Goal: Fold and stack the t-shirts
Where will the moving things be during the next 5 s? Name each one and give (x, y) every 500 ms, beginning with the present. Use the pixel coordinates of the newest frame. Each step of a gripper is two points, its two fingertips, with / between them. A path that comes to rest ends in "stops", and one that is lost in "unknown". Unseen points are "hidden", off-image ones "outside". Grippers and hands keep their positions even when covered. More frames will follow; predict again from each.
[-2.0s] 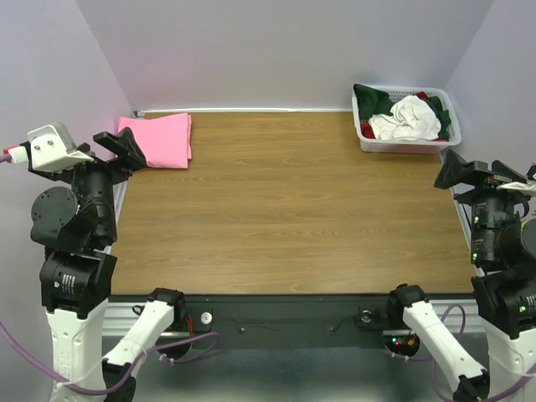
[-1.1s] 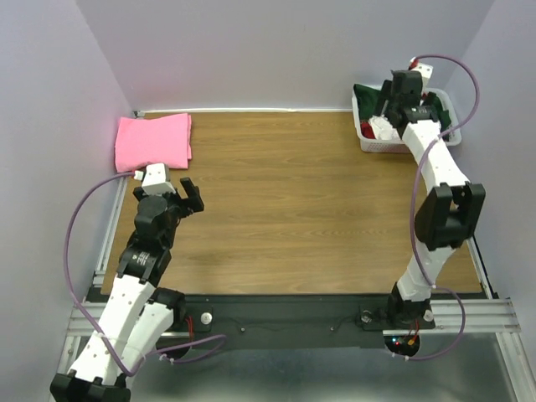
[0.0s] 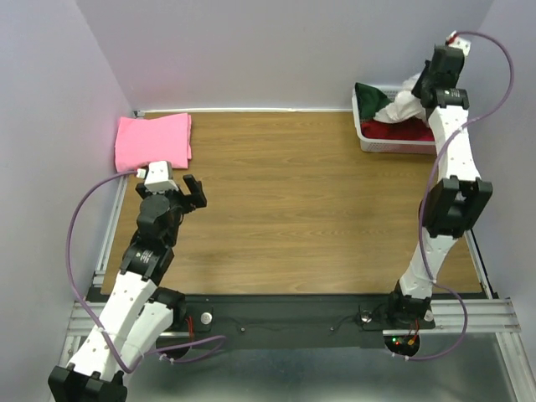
white t-shirt with green sleeves: (400, 102) (359, 101) (239, 134) (236, 179) (255, 215) (267, 227) (272, 216) (278, 212) (267, 215) (261, 215) (270, 210)
robot's left gripper: (169, 186)/(199, 181) (165, 185)/(195, 180) (163, 187)/(193, 181) (169, 191)/(197, 184) (202, 219)/(220, 210) (240, 234)/(256, 224) (233, 210)/(246, 198) (230, 210)/(242, 198) (211, 210)/(222, 197) (202, 209)/(213, 196) (199, 210)/(210, 196)
robot's right gripper: (421, 86)/(421, 86) (377, 43)/(377, 43) (250, 90)/(250, 90) (324, 187)/(347, 184) (309, 206)/(327, 204) (321, 205)/(335, 205) (362, 195)/(362, 195) (384, 218)/(391, 224) (329, 203)/(348, 206) (303, 198)/(320, 194) (384, 172)/(390, 175)

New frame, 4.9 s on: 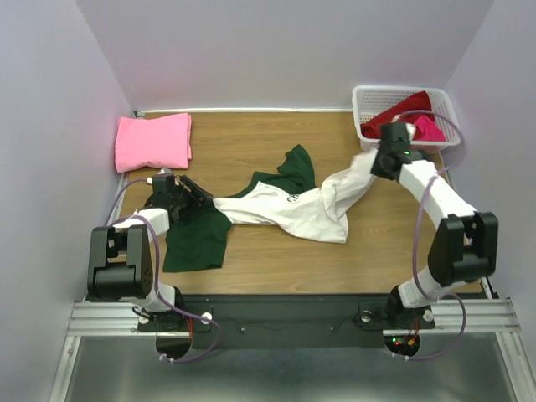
white t-shirt with green sleeves: (270, 210) (270, 211) (270, 211) (268, 208) (267, 207) (273, 212) (272, 211) (270, 205) (270, 192) stops
robot's left gripper: (199, 210)/(210, 196) (190, 211)/(202, 197) (198, 222)/(211, 209) (200, 214)/(212, 203) (201, 212)/(212, 201) (197, 218)/(209, 206) (200, 221)/(214, 210) (207, 220)/(220, 210) (216, 198)/(230, 186) (183, 209)/(200, 197) (178, 214)/(197, 203)
robot's right gripper: (375, 172)/(379, 173) (353, 197)/(363, 201) (336, 228)/(346, 231) (341, 238)/(341, 238) (363, 209)/(363, 209) (364, 240)/(365, 241) (351, 223)/(359, 227) (334, 203)/(340, 206) (343, 179)/(351, 183) (358, 196)/(371, 204) (351, 194)/(360, 200)

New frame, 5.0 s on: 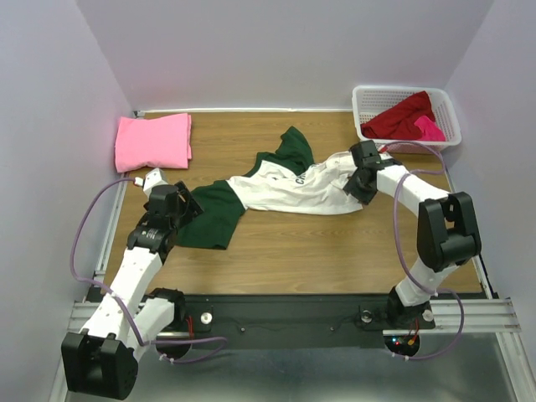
robot's left gripper: (178, 214)/(197, 203) (178, 214)/(197, 202) (179, 214)/(198, 203) (183, 221)/(202, 210) (174, 233)/(192, 222) (167, 242)/(181, 232) (175, 233)/(175, 233) (172, 218)/(172, 218) (181, 226)/(181, 226) stops
robot's right gripper: (351, 194)/(360, 200) (354, 203)/(361, 208) (355, 203)/(361, 207) (357, 204)/(359, 205) (356, 204)/(358, 205) (354, 204)/(356, 205) (355, 202)/(356, 203) (359, 201)/(360, 202) (361, 219)/(364, 221) (360, 219)/(363, 220) (362, 214)/(362, 214)

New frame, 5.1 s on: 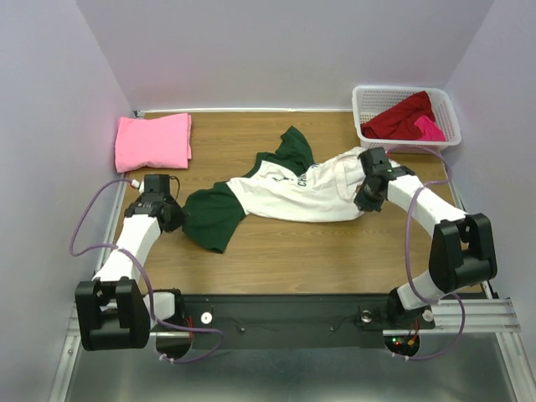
white t-shirt with green sleeves: (278, 192) (272, 158) (266, 151) (260, 151) (252, 143) (242, 102) (245, 122) (256, 183) (260, 184) (256, 160) (254, 180)
robot's left gripper: (182, 222)/(182, 222) (142, 129)/(142, 129) (105, 61)/(105, 61) (46, 33)/(46, 33) outside outside (164, 156)/(164, 156) (159, 203)/(159, 203) (165, 199)/(165, 199) (131, 161)/(131, 161) (138, 207)/(138, 207)
robot's right gripper: (362, 208)/(362, 208) (379, 135)/(379, 135) (418, 63)/(418, 63) (455, 44)/(455, 44) (378, 48)/(378, 48) (418, 20)/(418, 20) (376, 167)/(376, 167) (371, 196)/(371, 196) (370, 186)/(370, 186) (379, 107)/(379, 107) (376, 199)/(376, 199)

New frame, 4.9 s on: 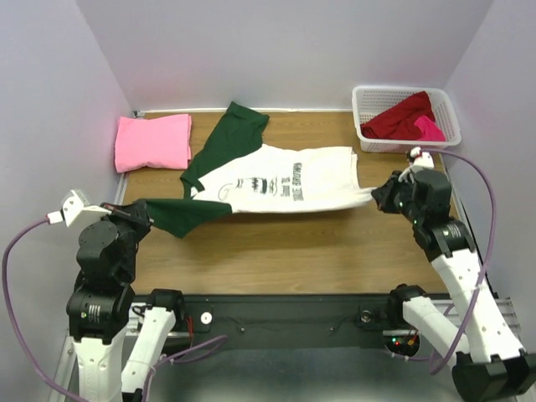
white t-shirt with green sleeves: (253, 174) (260, 201) (260, 203) (260, 201) (256, 187) (255, 174) (265, 192) (264, 207) stops
robot's left gripper: (142, 200)/(142, 200) (145, 218)/(145, 218) (165, 202)/(165, 202) (199, 209)/(199, 209) (204, 181)/(204, 181) (166, 145)/(166, 145) (169, 232)/(169, 232) (135, 257)/(150, 232) (182, 208)/(189, 200) (186, 201)/(193, 195) (187, 206)/(194, 201)
robot's right gripper: (374, 189)/(374, 189) (367, 235)/(367, 235) (365, 240)/(365, 240) (355, 239)/(355, 239) (341, 193)/(341, 193) (361, 160)/(361, 160) (369, 236)/(369, 236) (365, 232)/(381, 245) (348, 214)/(351, 216) (357, 203)/(363, 205) (359, 209)/(364, 210)

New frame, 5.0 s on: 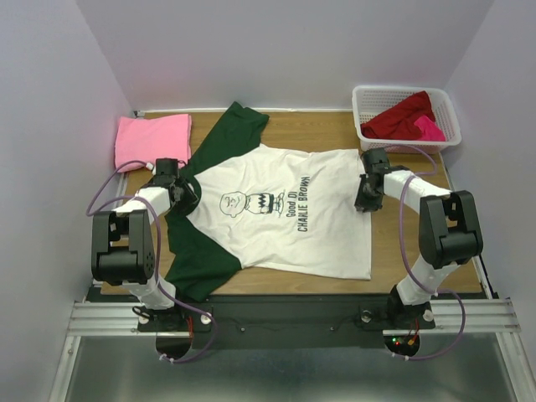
robot's left gripper: (187, 206)/(194, 201) (186, 206)/(194, 201) (186, 205)/(194, 200) (186, 205)/(193, 200) (185, 204)/(193, 199) (179, 203)/(196, 192) (210, 192)/(222, 187) (206, 195)/(218, 189) (195, 193)/(205, 185) (187, 177)/(203, 167) (186, 207)/(204, 200)
robot's right gripper: (359, 209)/(364, 210) (361, 210)/(361, 210) (370, 205)/(370, 205) (376, 214)/(376, 214) (382, 219)/(382, 219) (366, 189)/(376, 193) (333, 198)/(341, 200) (352, 213)/(360, 216) (346, 212)/(353, 214) (357, 207)/(364, 209) (364, 239)/(370, 242)

